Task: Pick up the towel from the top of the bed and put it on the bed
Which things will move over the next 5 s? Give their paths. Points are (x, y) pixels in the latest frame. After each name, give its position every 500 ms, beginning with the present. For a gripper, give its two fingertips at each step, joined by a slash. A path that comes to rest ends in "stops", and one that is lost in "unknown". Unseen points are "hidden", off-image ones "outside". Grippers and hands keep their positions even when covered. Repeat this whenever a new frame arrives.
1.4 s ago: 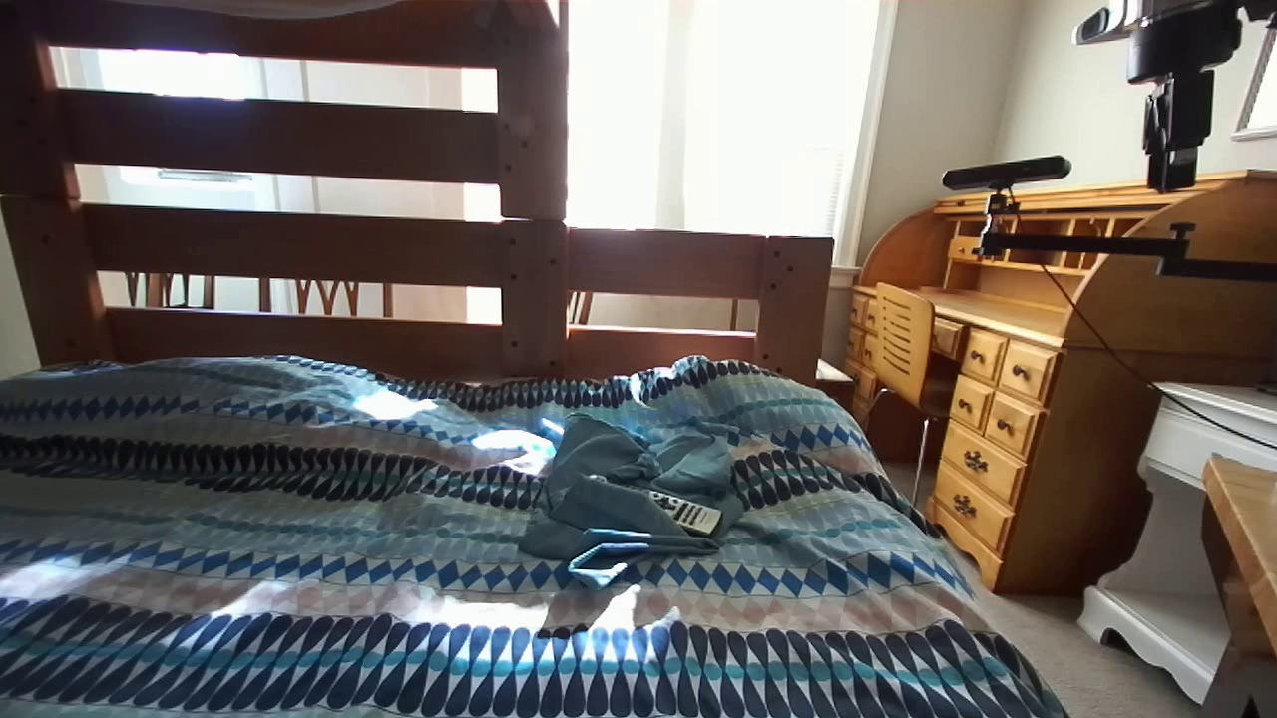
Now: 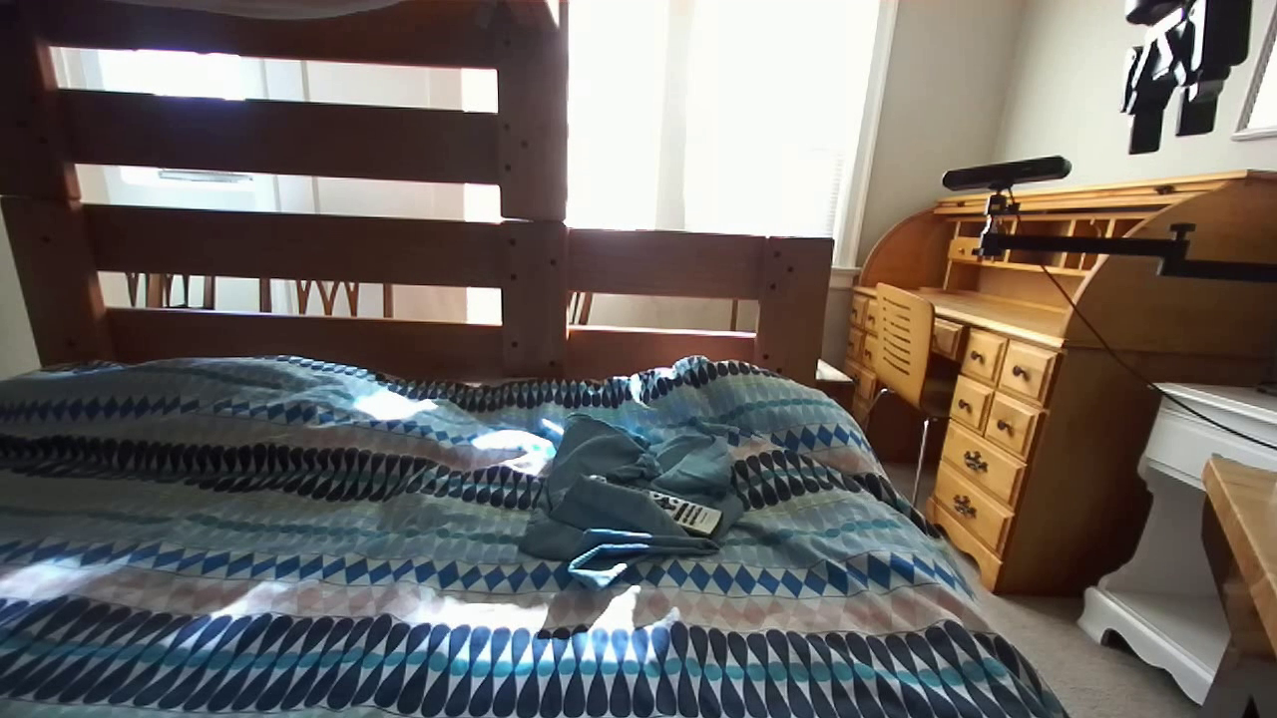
gripper: (1147, 153)/(1194, 135) (1121, 52)/(1204, 15) outside outside outside outside outside outside outside outside outside

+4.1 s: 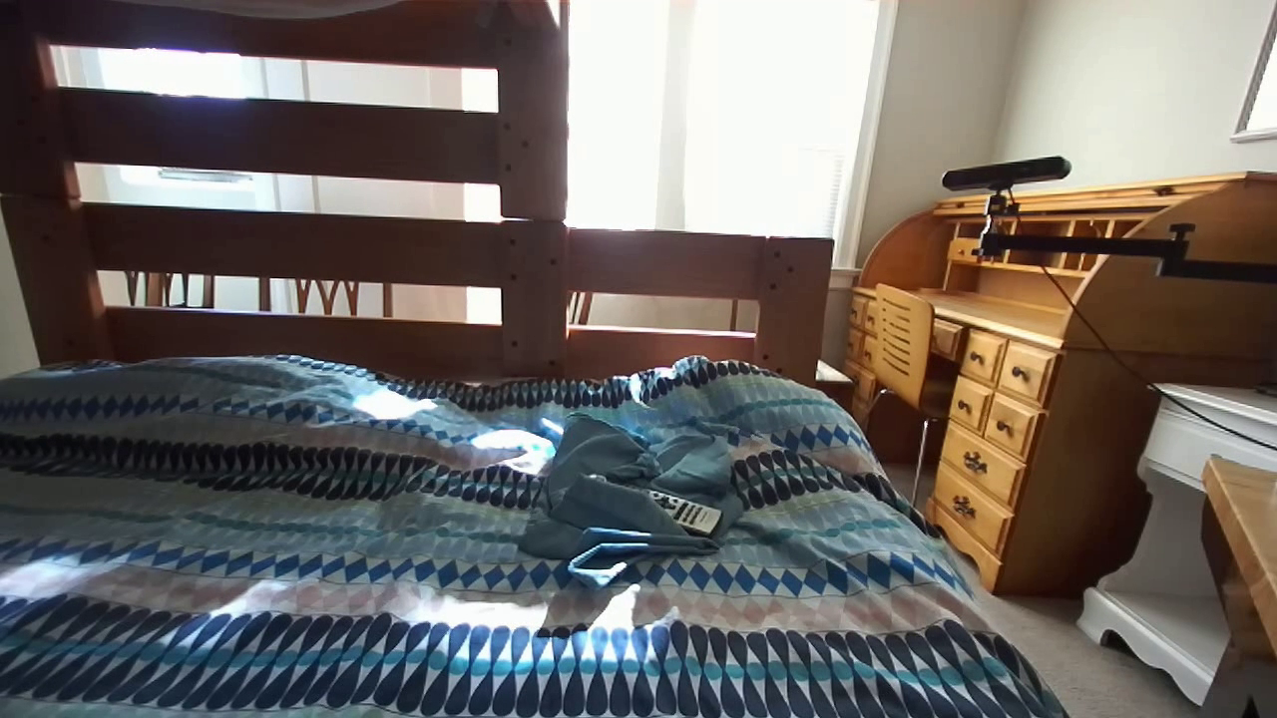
gray towel: hidden hidden hidden hidden hidden (685, 10) (700, 60) (684, 153) (633, 257) (598, 294) (609, 375)
gripper: outside outside outside outside outside outside outside outside (615, 48)/(615, 48) (604, 77)/(604, 77) (606, 190)/(606, 192)

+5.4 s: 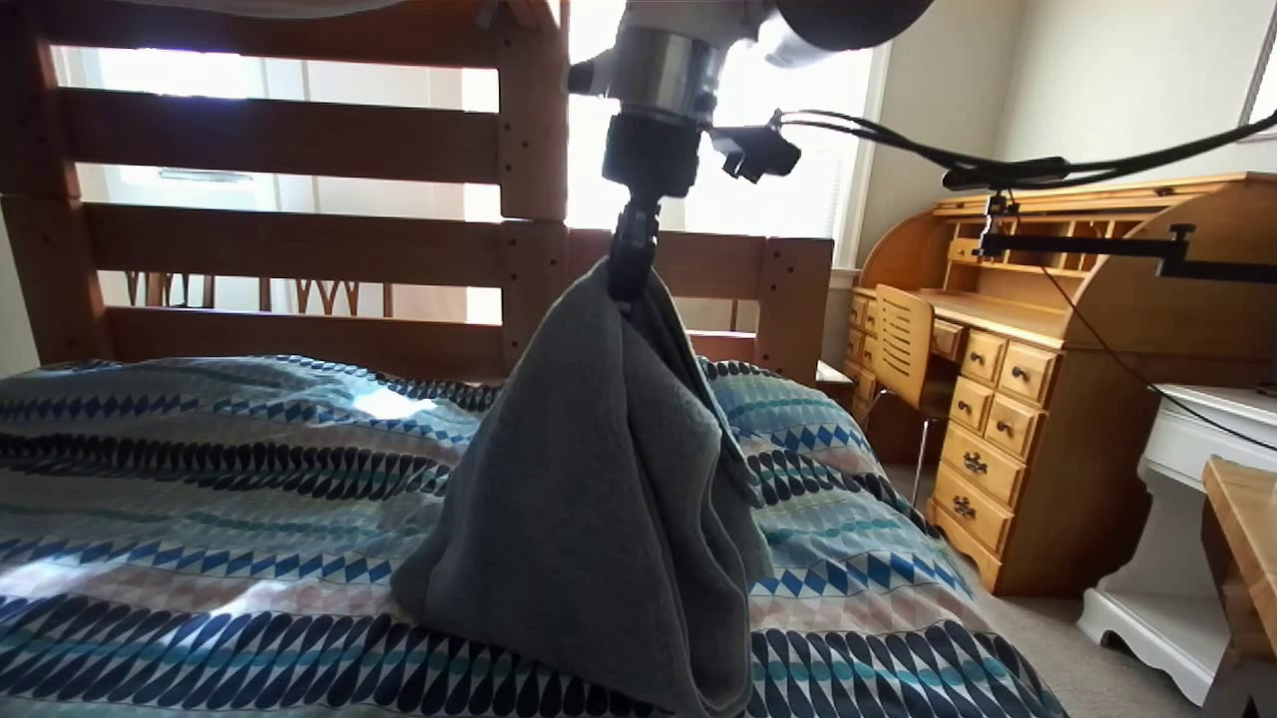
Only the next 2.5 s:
gray towel: (603, 519) (614, 563) stops
gripper: (613, 335)/(613, 339) (645, 427)/(646, 432) (678, 480)/(679, 486) (689, 507)/(692, 515) (680, 447)/(699, 475) (667, 262)/(681, 275)

